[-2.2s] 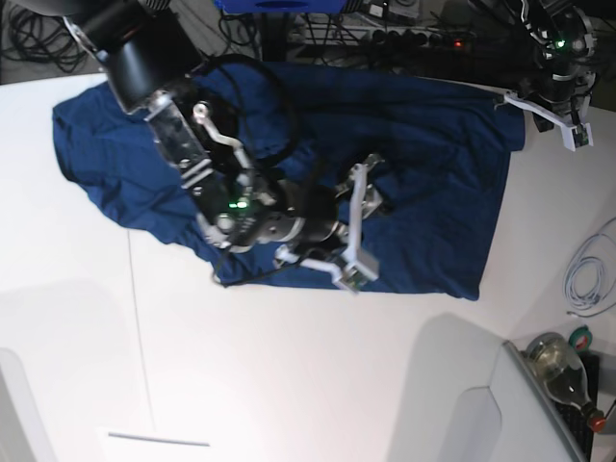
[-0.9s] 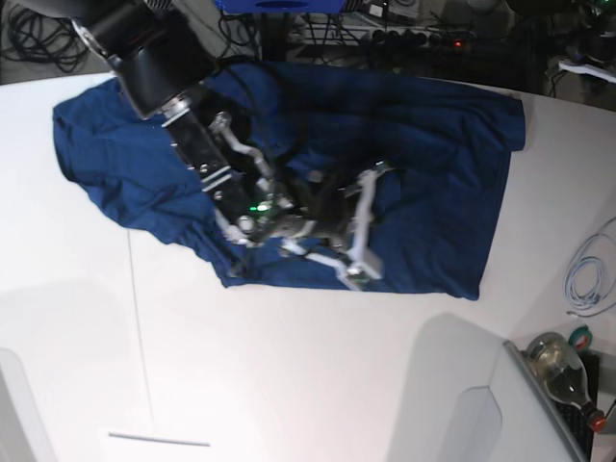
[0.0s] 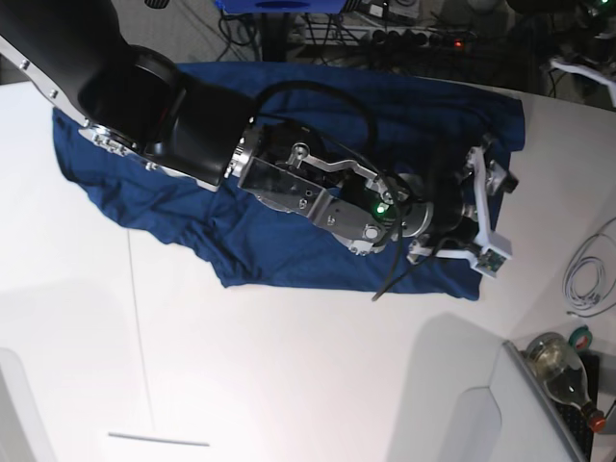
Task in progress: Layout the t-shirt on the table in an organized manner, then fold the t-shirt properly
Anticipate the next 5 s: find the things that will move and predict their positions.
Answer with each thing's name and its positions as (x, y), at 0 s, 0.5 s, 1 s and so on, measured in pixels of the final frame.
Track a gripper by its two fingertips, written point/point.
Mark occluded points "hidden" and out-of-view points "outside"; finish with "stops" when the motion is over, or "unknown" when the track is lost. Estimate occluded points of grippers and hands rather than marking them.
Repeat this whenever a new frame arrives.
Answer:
dark blue t-shirt: (298, 177) (298, 177) (297, 178) (296, 179) (294, 183) (292, 189) stops
robot's left gripper: (579, 95)/(578, 95) (494, 128)/(493, 128) (491, 116)/(491, 116) (488, 117)/(488, 117) (488, 116)/(488, 116) (498, 123)/(498, 123) (497, 146)/(497, 146) (486, 137)/(485, 137) (483, 128)/(483, 129) (496, 142)/(496, 142) (491, 138)/(491, 138)
robot's right gripper: (518, 194)/(490, 231) (236, 263)/(205, 274) (184, 224)/(155, 237) (150, 238)/(148, 239) (121, 283)/(118, 283) (134, 279)/(111, 290) (116, 254)/(94, 264) (96, 263)/(94, 264) (77, 280)/(70, 281) (130, 254)/(109, 268) (134, 246)/(116, 263)

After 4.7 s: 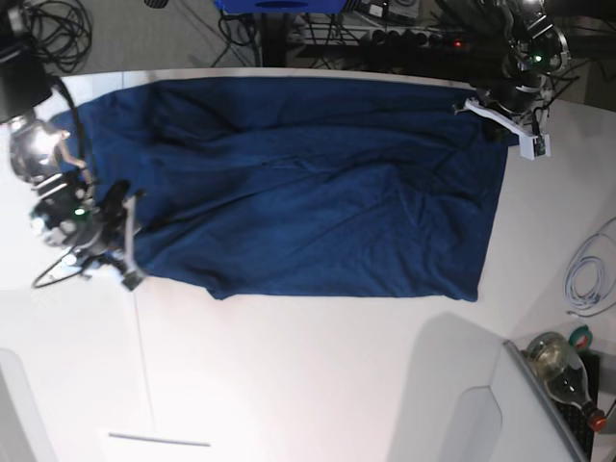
robot's left gripper: (490, 138)/(490, 138) (491, 138)/(491, 138) (491, 137)/(491, 137) (494, 130)/(494, 130) (501, 132)/(500, 132) (502, 144)/(502, 144) (501, 143)/(501, 143) (496, 140)/(496, 140) (497, 140)/(497, 140) (498, 138)/(498, 138) (505, 149)/(504, 149)
robot's right gripper: (134, 246)/(115, 262) (131, 241)/(113, 258) (123, 260)/(120, 263) (104, 283)/(101, 285) (123, 254)/(105, 275) (128, 232)/(112, 254) (120, 251)/(119, 252) (121, 255)/(110, 270) (114, 268)/(113, 269) (111, 291)/(110, 293) (100, 313)/(94, 318)

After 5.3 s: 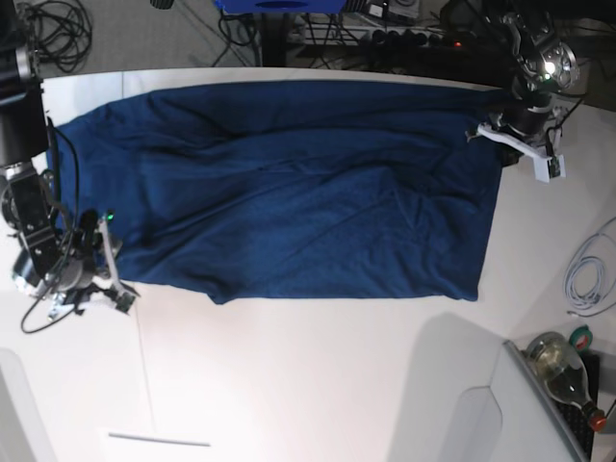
robot's left gripper: (501, 163)/(501, 163) (491, 152)/(491, 152) (489, 148)/(489, 148) (491, 147)/(491, 147) (491, 146)/(491, 146) (492, 147)/(492, 147) (509, 156)/(509, 156) (491, 145)/(491, 145) (494, 138)/(493, 138) (495, 130)/(495, 130) (531, 198)/(530, 198)
robot's right gripper: (115, 262)/(98, 288) (121, 262)/(104, 283) (119, 267)/(112, 274) (113, 290)/(113, 291) (104, 304)/(103, 304) (106, 313)/(98, 319) (60, 305)/(49, 311) (76, 194)/(76, 195) (71, 158)/(71, 158) (61, 137)/(60, 137) (70, 273)/(44, 283)

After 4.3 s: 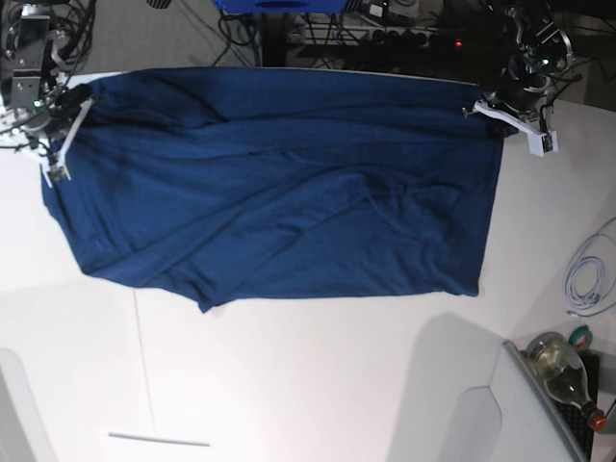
robot's left gripper: (494, 131)/(494, 131) (517, 168)/(517, 168) (548, 216)/(548, 216) (551, 207)/(550, 207) (549, 205)/(549, 205) (518, 251)/(510, 252) (501, 244)/(473, 255) (483, 235)/(482, 236) (491, 217)/(490, 217) (523, 202)/(502, 209) (520, 242)/(480, 257)
robot's right gripper: (61, 140)/(60, 140) (46, 206)/(39, 208) (96, 315)/(60, 313) (99, 292)/(65, 284) (93, 279)/(75, 275) (82, 278)/(81, 278) (83, 283)/(82, 283) (82, 280)/(82, 280) (83, 274)/(82, 275) stops

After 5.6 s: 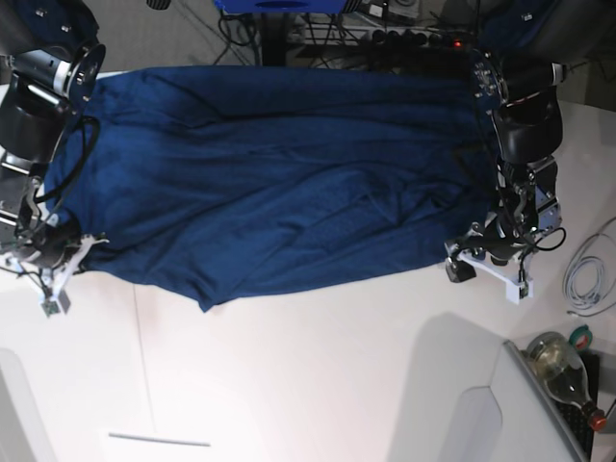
dark blue t-shirt: (274, 181) (274, 182) (276, 188) (275, 182) (274, 173) (275, 156) (273, 149) (273, 142) stops
robot's left gripper: (488, 256)/(451, 269) (473, 267)/(471, 267) (479, 312)/(478, 312) (490, 285)/(488, 286) (501, 239)/(499, 239) (500, 206)/(498, 206) (495, 176)/(493, 176) (508, 178)/(507, 178) (490, 162)/(489, 162) (485, 155)/(483, 155) (481, 145)/(480, 145)
robot's right gripper: (83, 273)/(82, 273) (82, 282)/(82, 282) (93, 298)/(92, 298) (82, 281)/(81, 281) (80, 251)/(80, 251) (67, 230)/(66, 230) (68, 207)/(67, 207) (60, 200)/(60, 200) (62, 195)/(62, 195) (52, 204)/(26, 211) (72, 230)/(71, 230)

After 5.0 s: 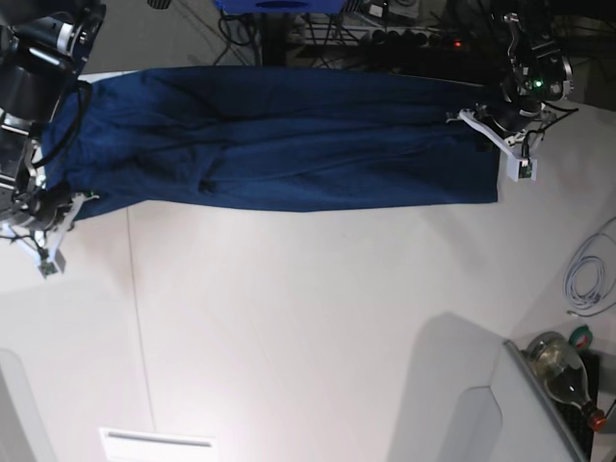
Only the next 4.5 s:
robot's left gripper: (481, 145)/(480, 145) (481, 146)/(480, 146) (482, 149)/(480, 149) (481, 150)/(480, 150) (481, 149)/(480, 149) (486, 162)/(484, 162) (485, 156)/(483, 156) (441, 181)/(440, 181) (454, 165)/(452, 165) (451, 178)/(450, 178)
robot's right gripper: (72, 230)/(71, 230) (53, 233)/(52, 233) (76, 233)/(65, 236) (219, 191)/(195, 210) (204, 197)/(203, 198) (178, 149)/(177, 150) (181, 135)/(169, 143) (87, 215)/(87, 215) (57, 184)/(55, 184) (89, 226)/(87, 227)

